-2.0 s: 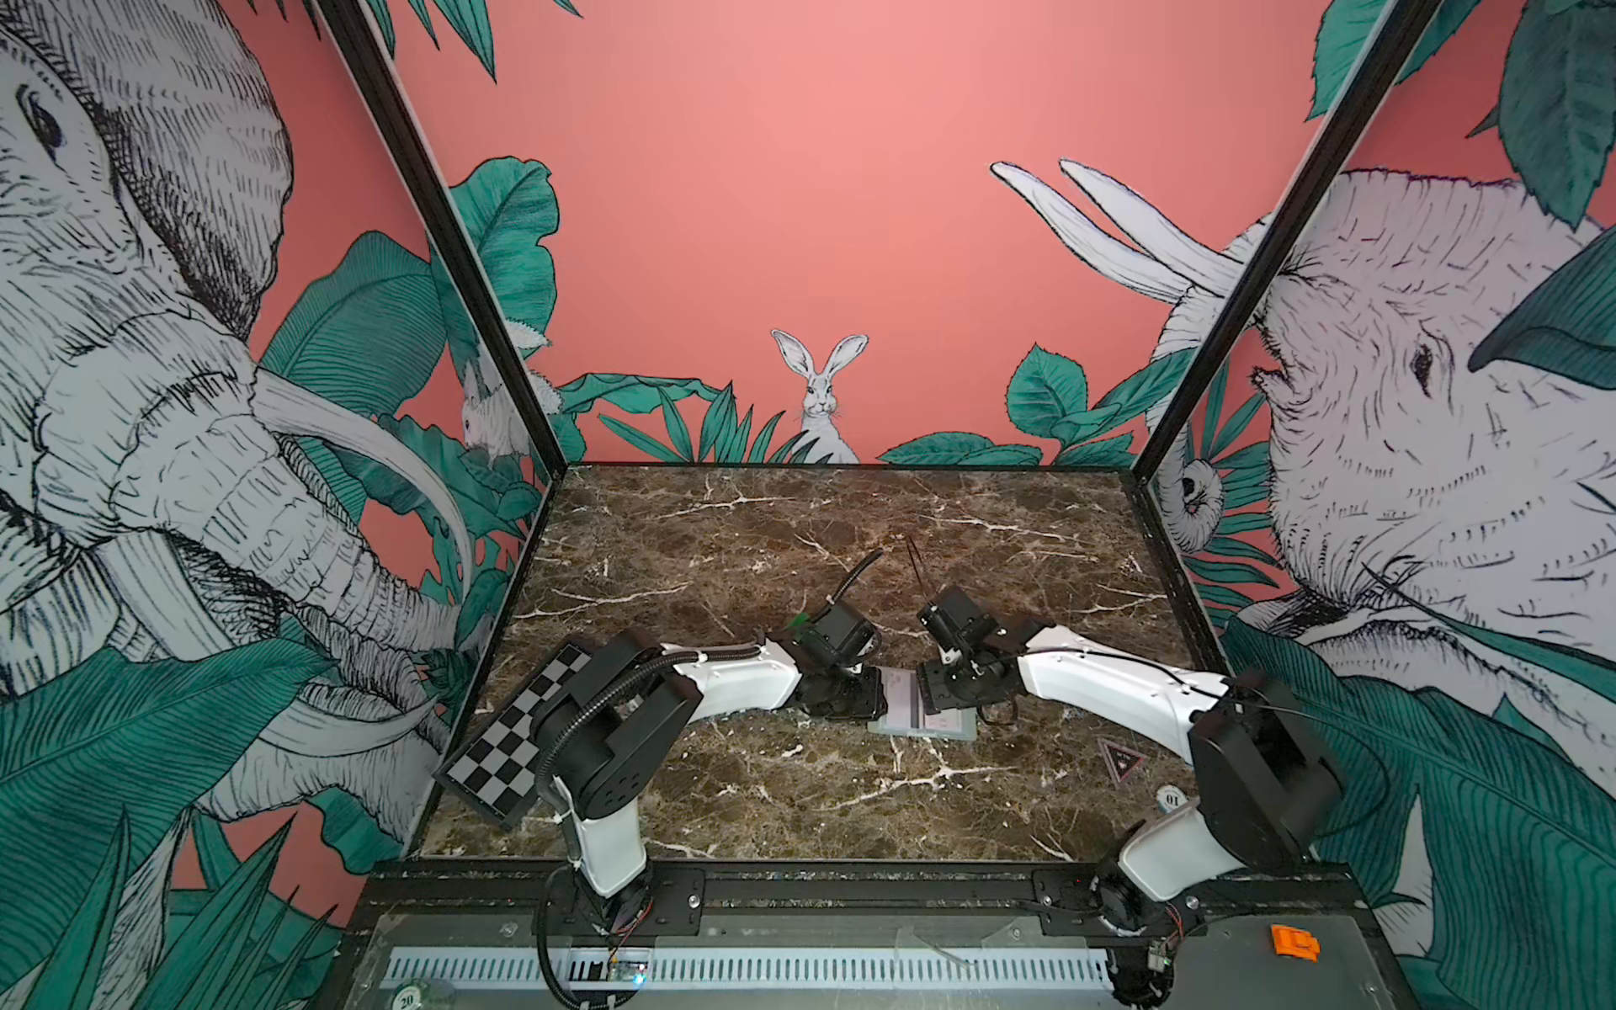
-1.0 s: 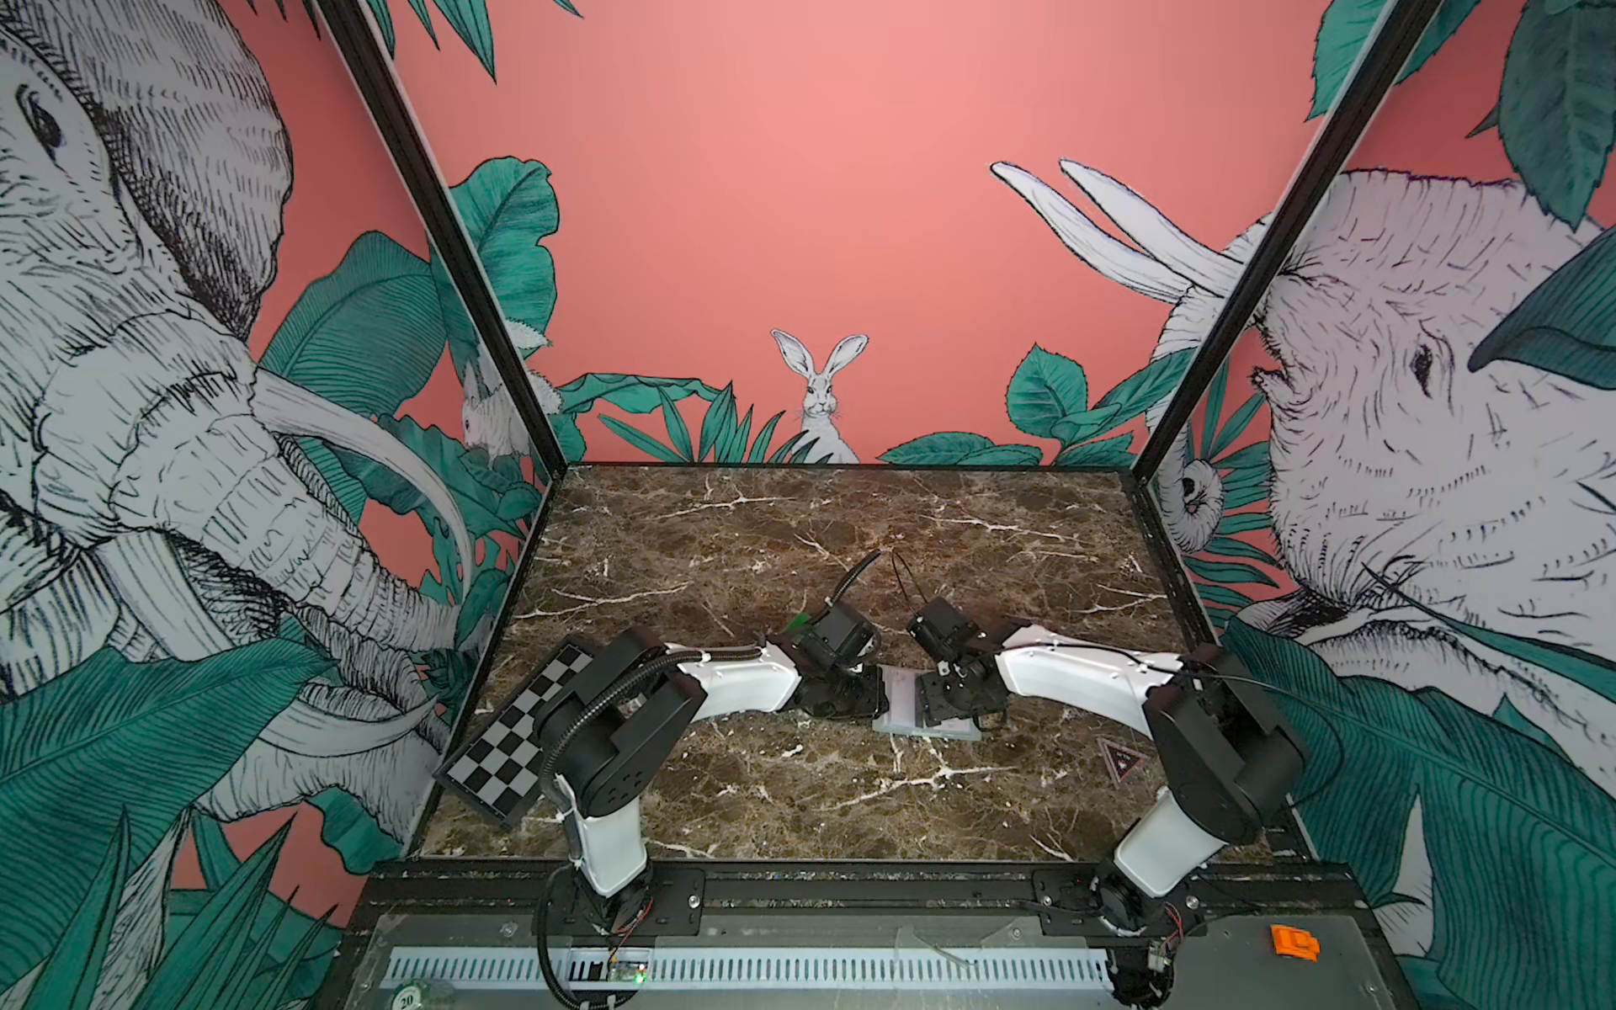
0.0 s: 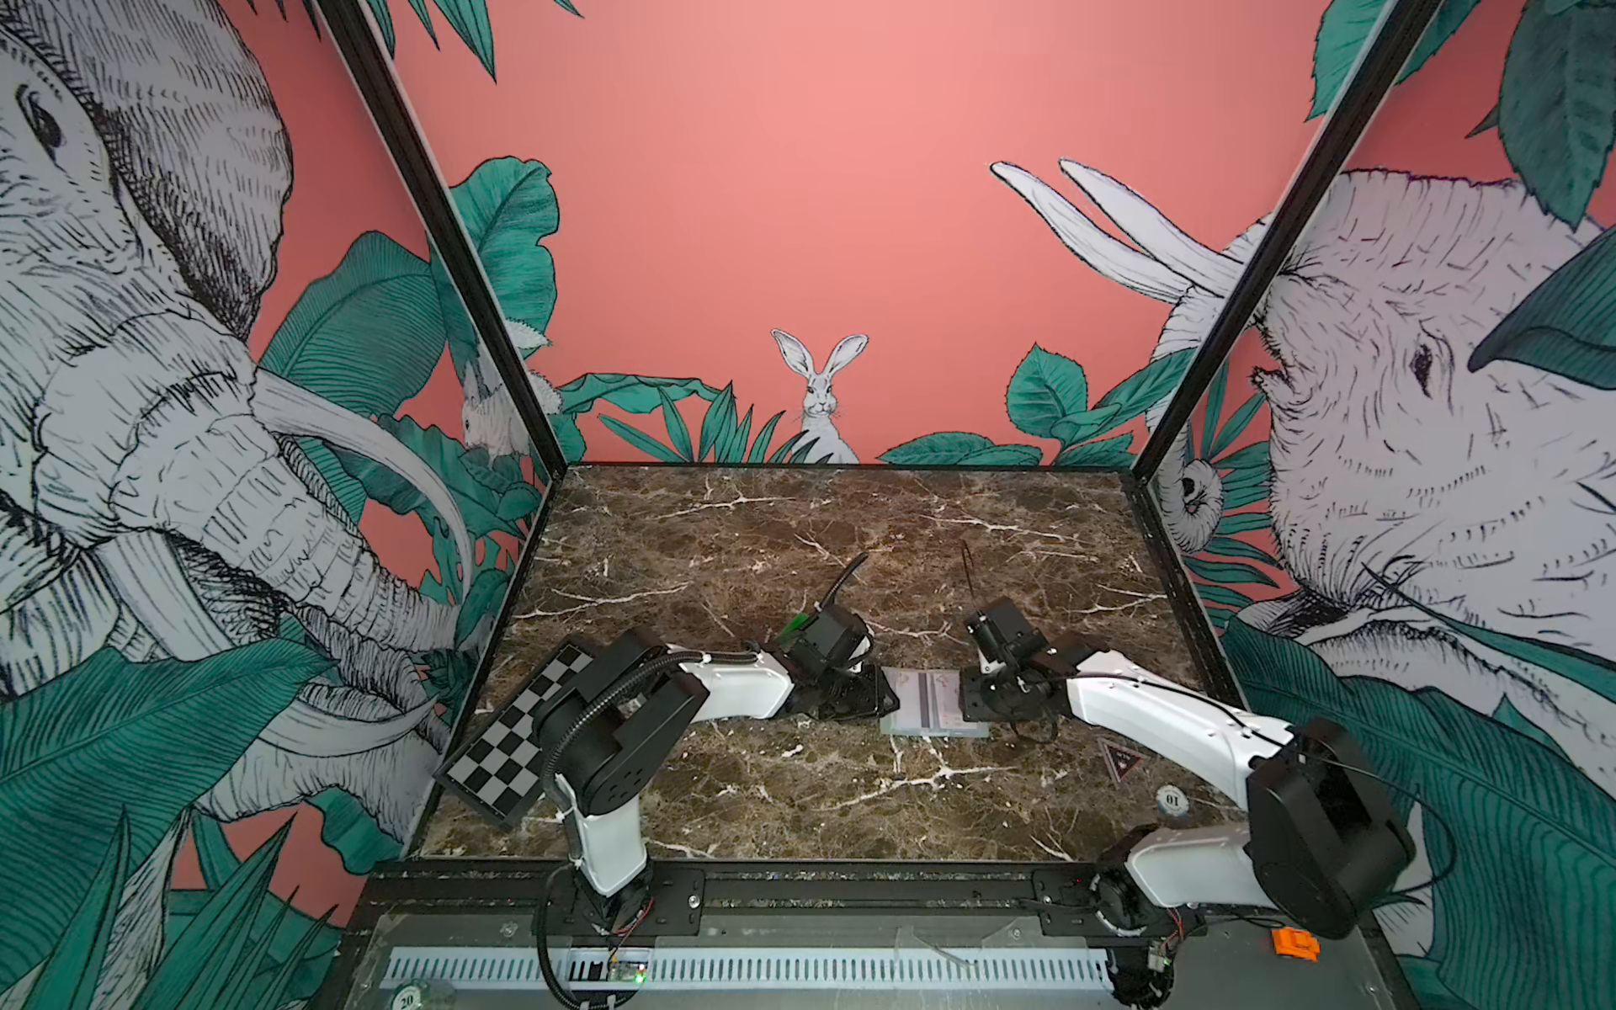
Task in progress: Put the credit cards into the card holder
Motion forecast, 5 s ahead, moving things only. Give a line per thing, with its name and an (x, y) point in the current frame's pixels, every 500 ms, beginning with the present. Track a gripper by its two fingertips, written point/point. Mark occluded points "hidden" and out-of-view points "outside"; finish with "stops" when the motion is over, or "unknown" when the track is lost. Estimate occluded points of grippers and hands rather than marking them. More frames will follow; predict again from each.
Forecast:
robot's left gripper: (881, 709)/(898, 706) (883, 709)/(902, 705) (890, 708)/(909, 703) (900, 703)/(918, 698) (918, 700)/(935, 698) (911, 706)/(928, 704) (912, 705)/(931, 705) (934, 693)/(956, 695) (937, 702)/(961, 704) stops
robot's right gripper: (955, 702)/(982, 705) (973, 719)/(982, 721) (974, 720)/(976, 720) (974, 720)/(976, 720) (973, 713)/(978, 714) (987, 716)/(996, 720) (979, 712)/(987, 717) (966, 706)/(974, 710) (964, 709)/(971, 714) (975, 695)/(988, 704) (955, 675)/(978, 686)

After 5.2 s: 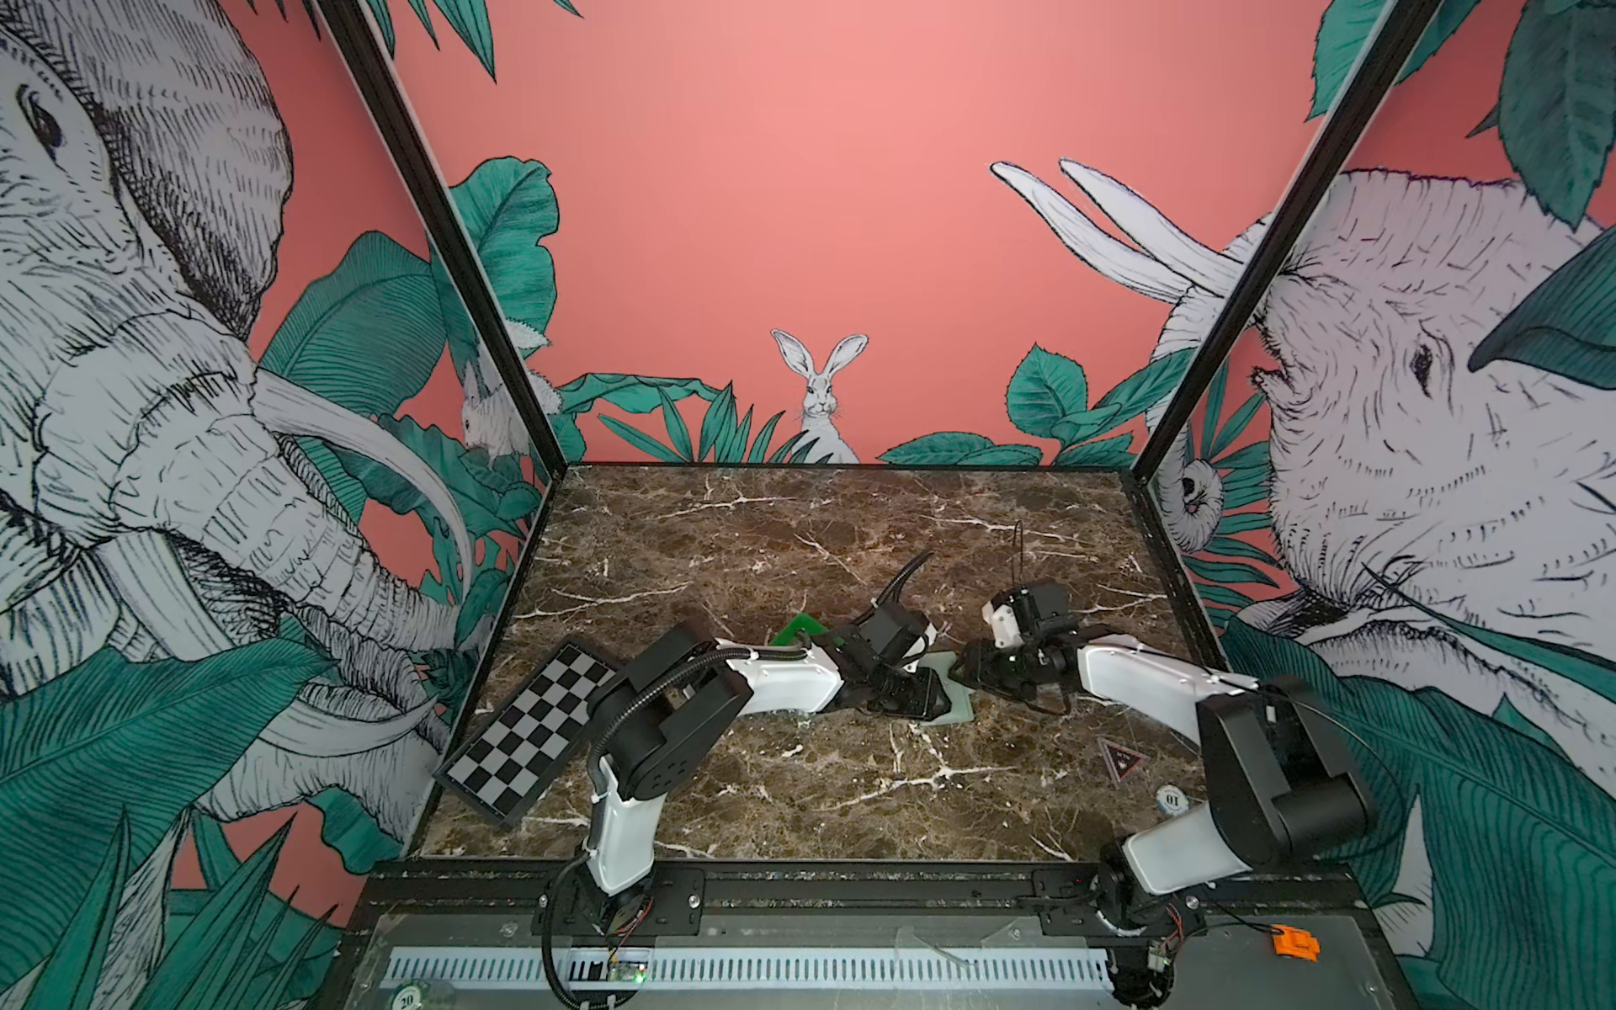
gray-green card holder: (944, 687) (928, 703) (910, 721) stops
robot's left gripper: (933, 707)/(950, 708) (915, 718)/(932, 720) (883, 752)/(900, 755) (880, 740)/(900, 745) (865, 717)/(883, 721) (874, 734)/(894, 736) (886, 743)/(906, 745) (883, 721)/(902, 722) stops
robot's right gripper: (948, 673)/(971, 683) (927, 695)/(947, 700) (909, 736)/(929, 740) (910, 725)/(935, 730) (930, 715)/(950, 721) (937, 718)/(957, 724) (951, 723)/(966, 727) (929, 715)/(943, 716) stops

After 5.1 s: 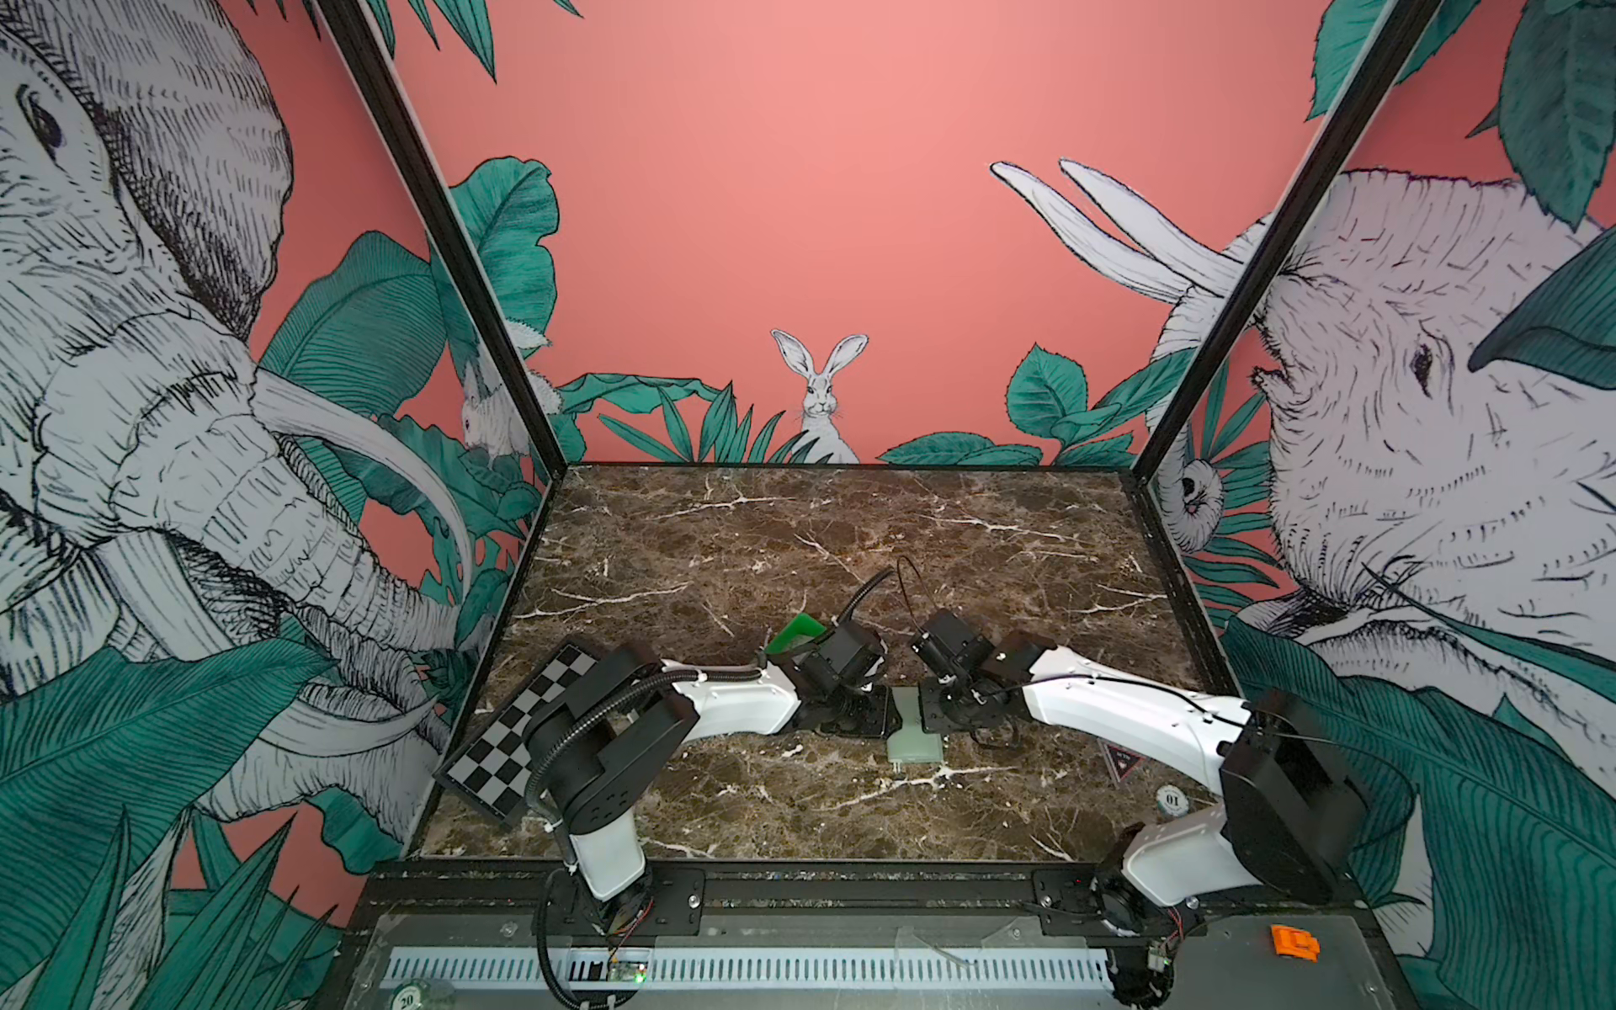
robot's left gripper: (884, 724)/(901, 725) (886, 723)/(903, 724) (886, 724)/(902, 724) (887, 724)/(902, 724) (886, 725)/(902, 725) (885, 726)/(900, 726) (885, 726)/(899, 726) (885, 726)/(899, 726) (882, 713)/(897, 714) (834, 688)/(864, 689) (730, 651)/(787, 641)
robot's right gripper: (930, 716)/(930, 717) (915, 715)/(915, 715) (910, 719)/(910, 719) (908, 722)/(908, 722) (907, 723)/(907, 723) (901, 723)/(901, 723) (905, 721)/(905, 721) (907, 710)/(911, 711) (919, 715)/(924, 715) (924, 715)/(950, 714) (937, 711)/(985, 709)

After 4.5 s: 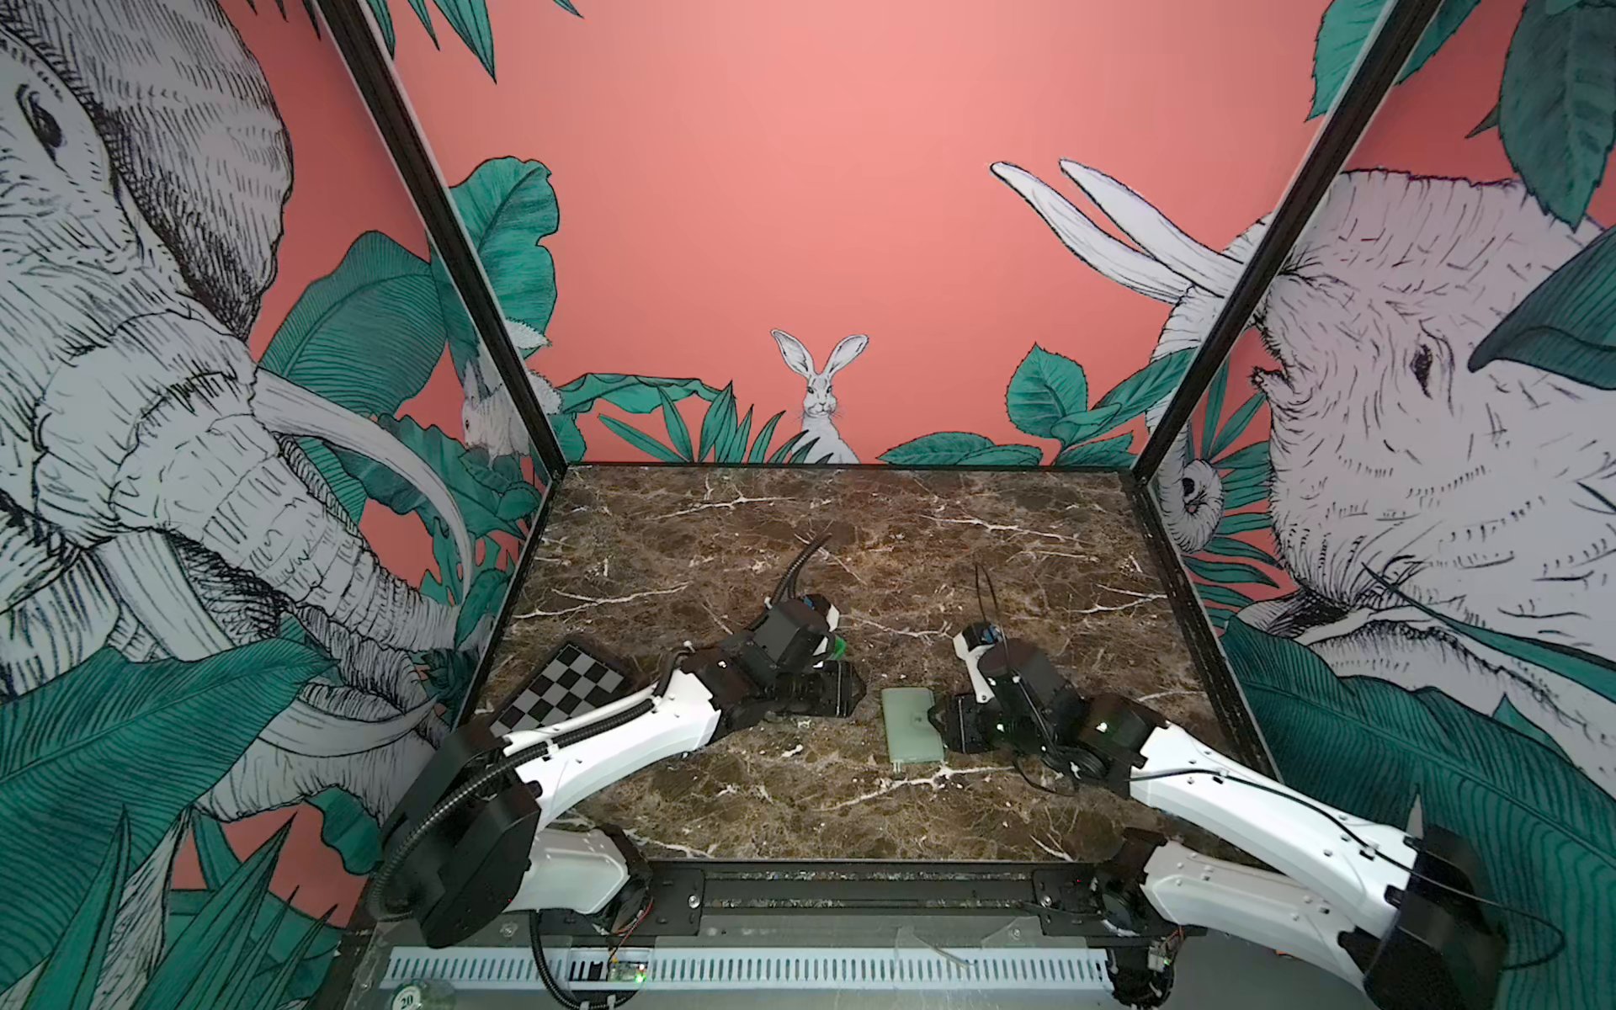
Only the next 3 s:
robot's left gripper: (834, 688)/(864, 689) (730, 651)/(787, 641) (625, 645)/(688, 628) (589, 633)/(655, 628) (581, 626)/(644, 619) (594, 610)/(655, 603) (608, 601)/(668, 600)
robot's right gripper: (924, 715)/(950, 714) (937, 711)/(985, 709) (955, 710)/(1005, 710) (976, 700)/(1037, 705) (994, 672)/(1054, 682) (1021, 634)/(1083, 645) (1043, 619)/(1104, 628)

